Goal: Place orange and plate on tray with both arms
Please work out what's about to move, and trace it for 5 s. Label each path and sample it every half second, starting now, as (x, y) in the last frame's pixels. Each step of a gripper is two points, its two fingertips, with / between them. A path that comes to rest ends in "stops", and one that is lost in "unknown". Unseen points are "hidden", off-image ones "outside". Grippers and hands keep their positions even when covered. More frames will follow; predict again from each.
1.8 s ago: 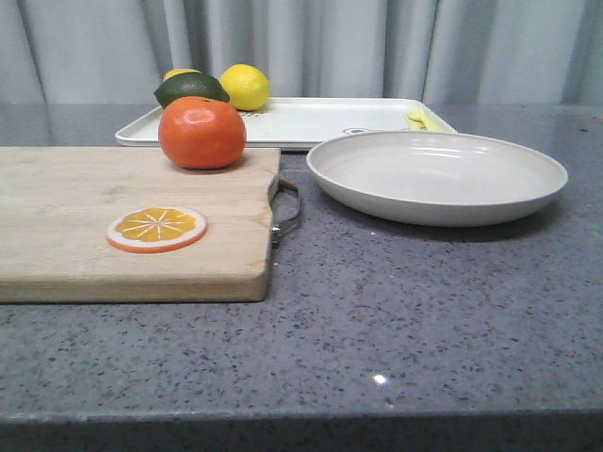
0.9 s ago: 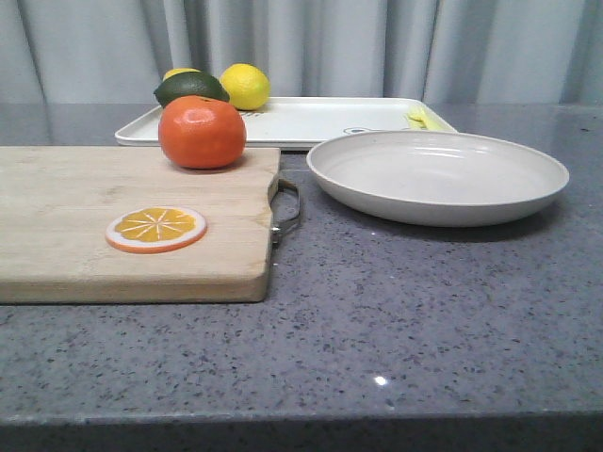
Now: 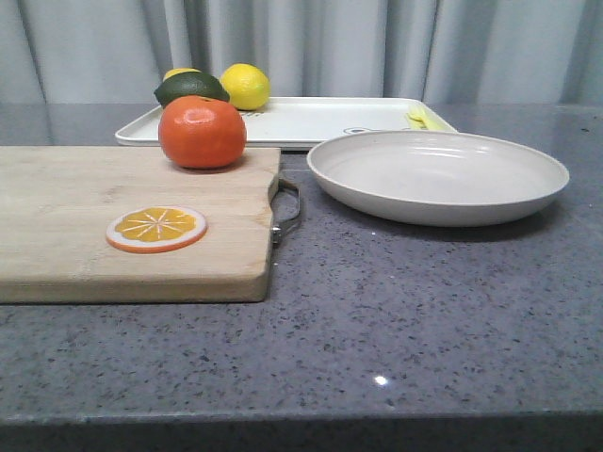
whole orange: (203, 133) (203, 133) (203, 133) (203, 133) (203, 133) (203, 133) (203, 133) (202, 133) (202, 132) (212, 110) (222, 89)
robot's left gripper: outside outside outside outside outside (133, 39)/(198, 18) (185, 94)/(246, 77) (185, 113)/(246, 98) (191, 106)/(243, 93) (197, 103)/(239, 93) (216, 60)/(258, 45)

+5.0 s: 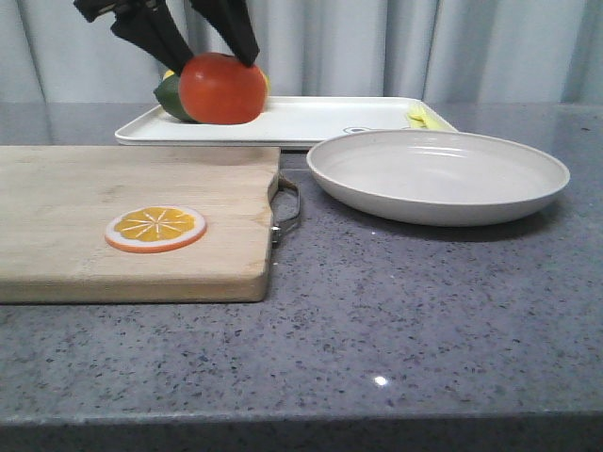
whole orange: (222, 89) (361, 95) (437, 136) (443, 155) stops
robot's left gripper: (216, 60)/(258, 45) (352, 65)/(400, 46) (426, 126)/(478, 110) (418, 119)/(493, 94) (418, 58)/(464, 39) outside outside outside outside outside outside
robot's right gripper: outside outside outside outside outside outside outside outside outside (550, 91)/outside (522, 155)/(569, 156)

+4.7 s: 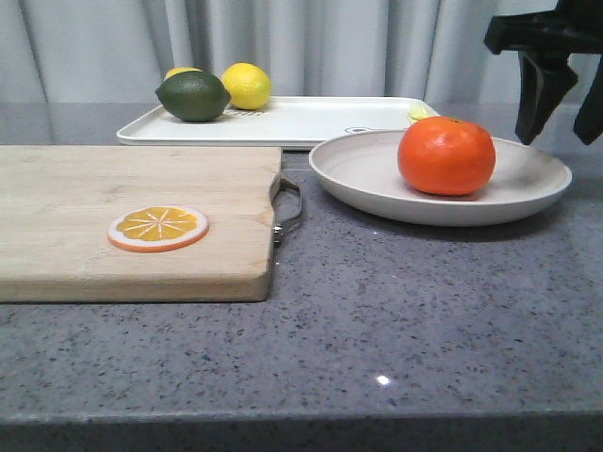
whole orange: (446, 156) (446, 156) (435, 125) (417, 73) (387, 37) (344, 57) (330, 83) (330, 91) (326, 99) stops
round off-white plate: (438, 178) (439, 178) (429, 147) (411, 95) (380, 57) (337, 71) (325, 94) (324, 99) (321, 111) (320, 116) (320, 116)
robot's right gripper: (531, 123)/(582, 125) (530, 159)/(558, 160) (534, 154)/(541, 154) (531, 121)/(536, 122) (478, 40)/(482, 42) (419, 63)/(422, 65) (401, 87)/(404, 88) (400, 88)/(402, 89) (394, 98)/(403, 102) (390, 51)/(411, 61) (433, 11)/(433, 11)

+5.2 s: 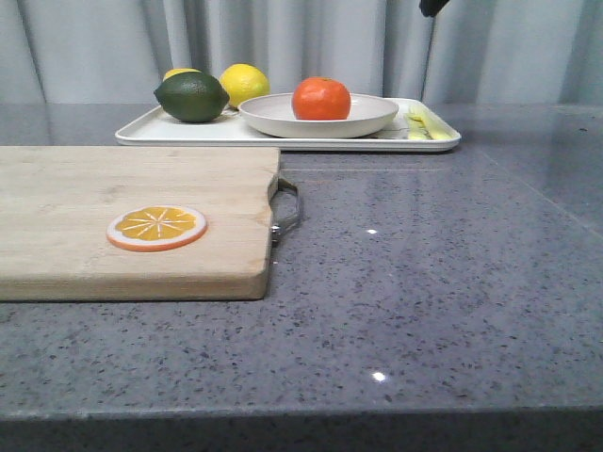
robot's right gripper: (432, 0)/(432, 0) outside outside outside outside stops

